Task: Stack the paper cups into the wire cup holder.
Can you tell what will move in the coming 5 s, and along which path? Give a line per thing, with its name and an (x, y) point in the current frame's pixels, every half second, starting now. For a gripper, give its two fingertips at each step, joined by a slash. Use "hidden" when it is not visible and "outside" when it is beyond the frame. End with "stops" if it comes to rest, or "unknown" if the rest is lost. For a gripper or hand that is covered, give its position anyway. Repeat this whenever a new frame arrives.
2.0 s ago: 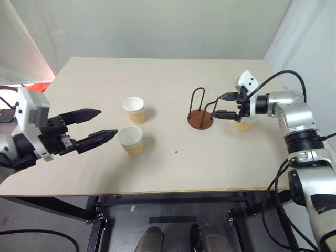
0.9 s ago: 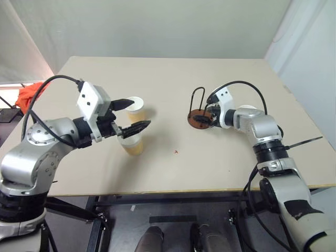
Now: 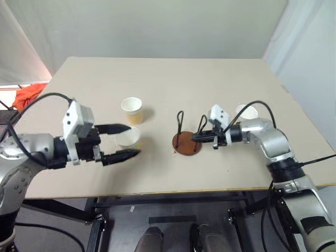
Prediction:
wire cup holder with wooden base: (188, 137) (169, 148) (171, 146) (172, 146) (173, 146) (174, 146) (172, 147) stops
yellow and white paper cup: (245, 118) (243, 118) (243, 118) (242, 118) (243, 118) (246, 117) (238, 106) (230, 96) (201, 85) (182, 106) (175, 119)
left gripper: (131, 128)/(142, 151) (134, 138)/(142, 161) (133, 137)/(142, 161) (142, 120)/(150, 145) (151, 104)/(162, 128) (152, 111)/(163, 137) (145, 115)/(156, 140) (138, 118)/(149, 143) (124, 125)/(135, 150) (118, 126)/(129, 153) (116, 128)/(125, 154)
right gripper: (193, 135)/(190, 138) (175, 147)/(173, 151) (177, 146)/(180, 157) (226, 117)/(228, 139) (236, 108)/(232, 127) (243, 102)/(239, 122) (238, 98)/(233, 113) (233, 94)/(227, 105) (210, 87)/(201, 98) (190, 108)/(185, 119) (179, 116)/(175, 130)

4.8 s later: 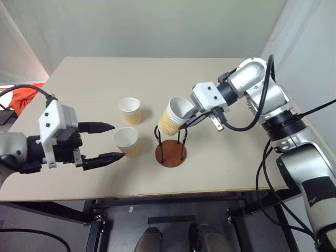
wire cup holder with wooden base: (171, 148) (172, 148) (172, 148) (173, 148) (173, 147) (174, 146) (176, 146) (180, 146) (185, 147) stops
yellow and white paper cup: (175, 115) (175, 125) (175, 134) (174, 141) (175, 140) (175, 140) (178, 139) (182, 140) (187, 141) stops
yellow and white paper cup: (127, 142) (128, 142) (129, 141) (130, 141) (132, 138) (134, 134) (157, 104) (181, 89) (187, 110) (191, 114) (190, 128)
yellow and white paper cup: (130, 111) (131, 111) (132, 110) (133, 110) (134, 110) (135, 109) (137, 109) (141, 109) (144, 109) stops
left gripper: (116, 127)/(126, 154) (116, 129)/(124, 155) (117, 130)/(122, 156) (119, 131)/(120, 156) (126, 135)/(127, 148) (131, 135)/(133, 141) (149, 105)/(153, 114) (171, 89)/(174, 100) (181, 112)/(180, 119) (184, 115)/(183, 123) (186, 118)/(176, 129)
right gripper: (183, 118)/(178, 129) (175, 115)/(170, 131) (167, 112)/(162, 133) (165, 117)/(160, 143) (177, 115)/(170, 139) (190, 112)/(181, 135) (223, 106)/(213, 128) (253, 103)/(241, 125) (257, 108)/(244, 129) (260, 111)/(245, 132) (261, 111)/(246, 132)

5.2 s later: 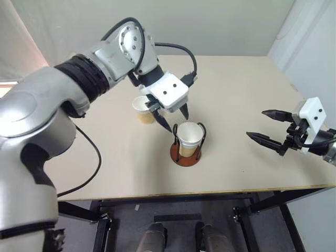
yellow and white paper cup: (144, 110) (139, 111) (143, 110) (143, 110) (142, 108) (181, 92) (190, 112) (184, 117) (186, 123) (187, 130) (184, 133)
left gripper: (187, 120)/(172, 132) (147, 97)/(138, 118) (139, 96)/(135, 117) (141, 103)/(137, 114) (140, 111)/(138, 114) (169, 94)/(170, 102) (178, 111)/(178, 119) (173, 116)/(172, 123) (176, 110)/(169, 123) (178, 102)/(164, 123) (156, 98)/(146, 124)
right gripper: (261, 112)/(246, 133) (238, 101)/(226, 123) (231, 106)/(221, 126) (233, 111)/(222, 132) (232, 111)/(220, 131) (234, 118)/(225, 139) (240, 110)/(230, 134) (282, 111)/(272, 140) (272, 110)/(262, 138) (260, 104)/(251, 130) (254, 97)/(245, 121)

